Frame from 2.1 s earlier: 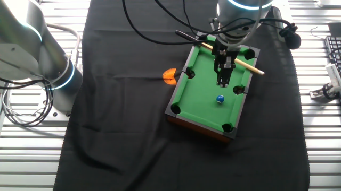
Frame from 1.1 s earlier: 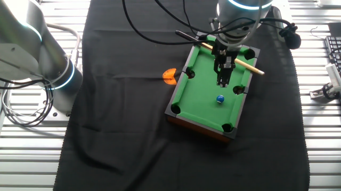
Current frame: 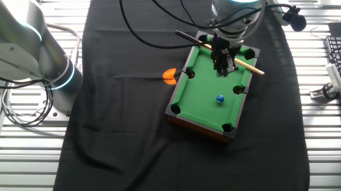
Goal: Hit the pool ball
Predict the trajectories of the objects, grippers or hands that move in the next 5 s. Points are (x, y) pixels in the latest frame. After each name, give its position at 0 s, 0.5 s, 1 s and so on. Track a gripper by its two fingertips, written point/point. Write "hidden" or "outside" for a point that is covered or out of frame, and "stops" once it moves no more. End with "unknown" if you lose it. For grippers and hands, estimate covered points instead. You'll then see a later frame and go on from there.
gripper: (217, 68)/(220, 76) (218, 72)/(218, 72) (218, 72)/(218, 72) (218, 72)/(218, 72) (218, 72)/(218, 72) (218, 72)/(218, 72) (218, 69)/(218, 69) (218, 66)/(218, 66) (218, 61)/(218, 61) (218, 59)/(218, 59) (219, 58)/(219, 58)

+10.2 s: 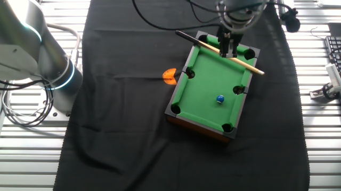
gripper: (222, 55)/(222, 55) (220, 56)/(220, 56) (217, 52)/(217, 52) (214, 48)/(214, 48) (213, 44)/(213, 44) (210, 40)/(210, 40) (207, 38)/(207, 38) (205, 36)/(205, 36) (206, 36)/(206, 36) (206, 37)/(206, 37) (206, 39)/(206, 39)

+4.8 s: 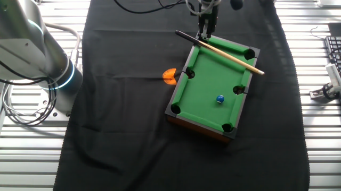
gripper: (206, 39)/(206, 39) (206, 40)/(206, 40) (206, 41)/(206, 41) (207, 41)/(207, 41) (206, 41)/(206, 41) (206, 41)/(206, 41) (206, 41)/(206, 41) (207, 40)/(206, 43) (207, 40)/(205, 44) (207, 40)/(206, 45) (207, 40)/(205, 47)

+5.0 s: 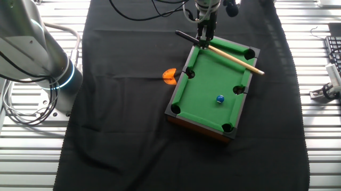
wooden pool cue with black handle: (219, 53) (219, 53) (219, 53) (219, 52) (219, 52) (219, 52) (220, 51) (221, 49) (221, 48) (221, 48) (220, 45)

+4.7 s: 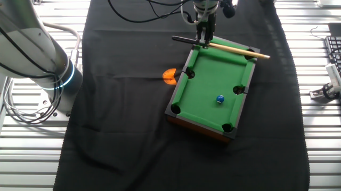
wooden pool cue with black handle: (221, 47) (220, 44) (218, 42) (217, 41) (217, 40) (217, 39) (217, 40) (214, 42) (212, 46) (211, 50) (210, 54)
gripper: (206, 44)/(205, 47) (205, 40)/(205, 43) (204, 38)/(203, 41) (203, 37)/(202, 41) (202, 38)/(202, 41) (202, 38)/(202, 41) (202, 40)/(202, 43) (199, 43)/(200, 46) (198, 47)/(199, 51) (197, 50)/(198, 54) (195, 55)/(196, 59)

